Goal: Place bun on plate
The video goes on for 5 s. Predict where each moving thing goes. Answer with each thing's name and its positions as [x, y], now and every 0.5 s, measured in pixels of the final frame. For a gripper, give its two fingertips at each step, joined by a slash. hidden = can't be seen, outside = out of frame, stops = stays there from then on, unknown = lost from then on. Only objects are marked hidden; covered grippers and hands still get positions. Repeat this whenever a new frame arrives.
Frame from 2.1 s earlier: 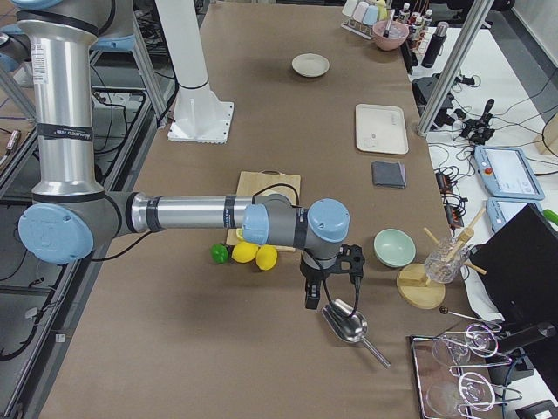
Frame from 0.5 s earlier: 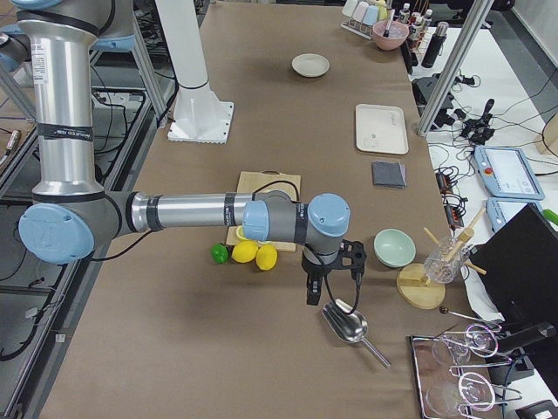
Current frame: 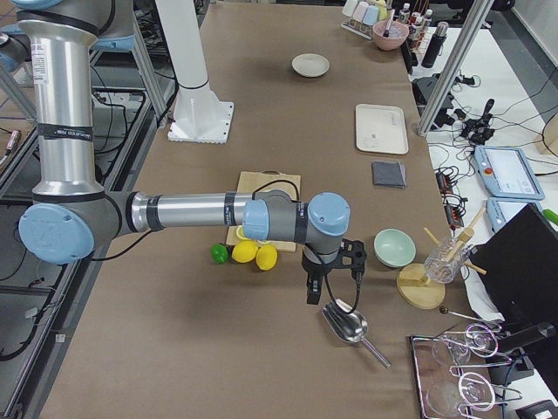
robot's left gripper: outside outside outside outside outside outside outside/[319, 3] [319, 27]/[318, 34] [316, 45]/[314, 51] [314, 49]/[313, 55] [313, 52]/[311, 58]
robot's right gripper: [313, 268]/[311, 299] [314, 267]/[313, 298] [315, 267]/[314, 297] [316, 266]/[315, 296] [318, 264]/[317, 294] [319, 262]/[319, 293] [320, 258]/[320, 288] [321, 250]/[321, 280] stops

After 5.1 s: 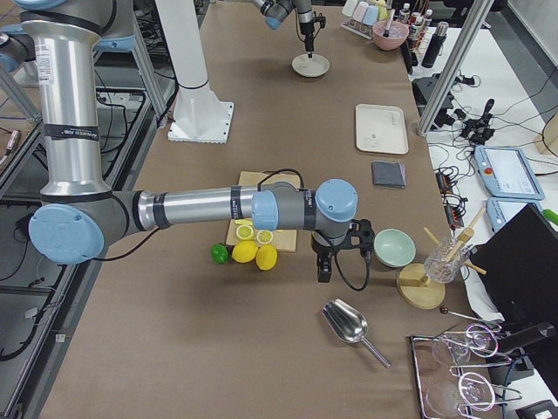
round cream plate: [310, 65] [308, 67] [306, 68] [310, 67] [317, 69] [308, 92] [298, 115] [296, 123] stops
robot's left gripper: [312, 52]/[310, 58] [310, 56]/[309, 61] [309, 60]/[309, 60] [309, 57]/[308, 57] [318, 60]/[318, 60] [303, 94]/[303, 94] [294, 109]/[294, 109] [300, 104]/[301, 108] [314, 87]/[317, 93] [321, 78]/[323, 85] [323, 77]/[324, 84]
robot's right gripper: [321, 246]/[322, 276] [321, 246]/[322, 276] [321, 246]/[321, 276] [321, 246]/[321, 276] [324, 241]/[324, 271] [332, 229]/[335, 258] [339, 191]/[342, 217] [328, 165]/[329, 188] [310, 160]/[310, 180] [288, 179]/[286, 198] [276, 184]/[272, 202]

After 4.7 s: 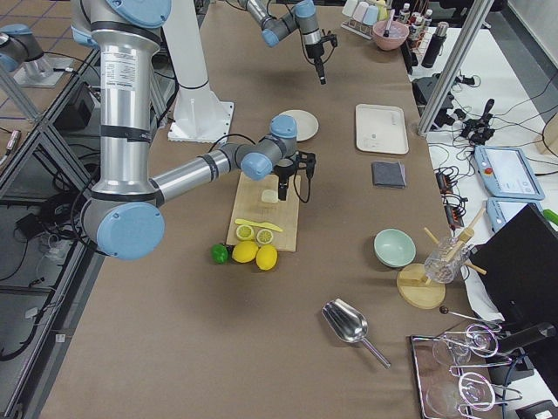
small pale bun: [270, 196] [270, 196] [271, 194] [278, 162] [285, 130] [289, 120] stops
robot's left gripper: [322, 78]/[324, 84] [323, 77]/[324, 84] [324, 75]/[326, 82] [326, 71]/[327, 78] [329, 66]/[329, 74] [329, 63]/[331, 71] [330, 63]/[331, 70] [331, 62]/[332, 69] [332, 61]/[333, 69] [332, 62]/[334, 70] [337, 59]/[338, 67]
robot's right gripper: [283, 182]/[280, 201] [274, 185]/[270, 203] [271, 192]/[270, 199] [279, 168]/[279, 171] [285, 125]/[285, 127] [294, 117]/[294, 118] [295, 124]/[295, 126] [292, 122]/[291, 130] [297, 114]/[296, 128] [304, 113]/[302, 126] [306, 111]/[304, 126]

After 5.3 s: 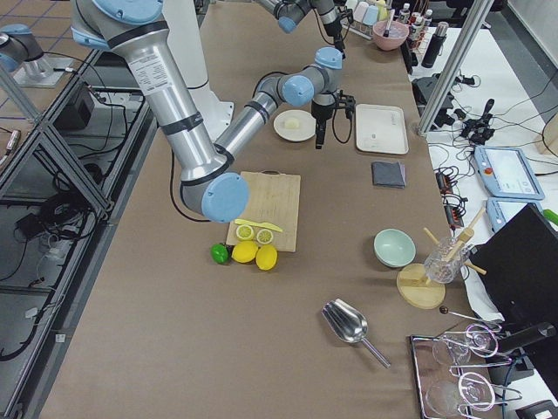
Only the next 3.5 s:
robot's left gripper: [343, 51]/[343, 60] [346, 35]/[345, 45] [342, 2]/[340, 12] outside outside stops
robot's right gripper: [318, 132]/[318, 148] [332, 172]/[335, 192] [323, 219]/[328, 246] [299, 265]/[299, 298] [292, 276]/[290, 310] [294, 275]/[292, 308] [295, 274]/[293, 307] [297, 268]/[295, 302]

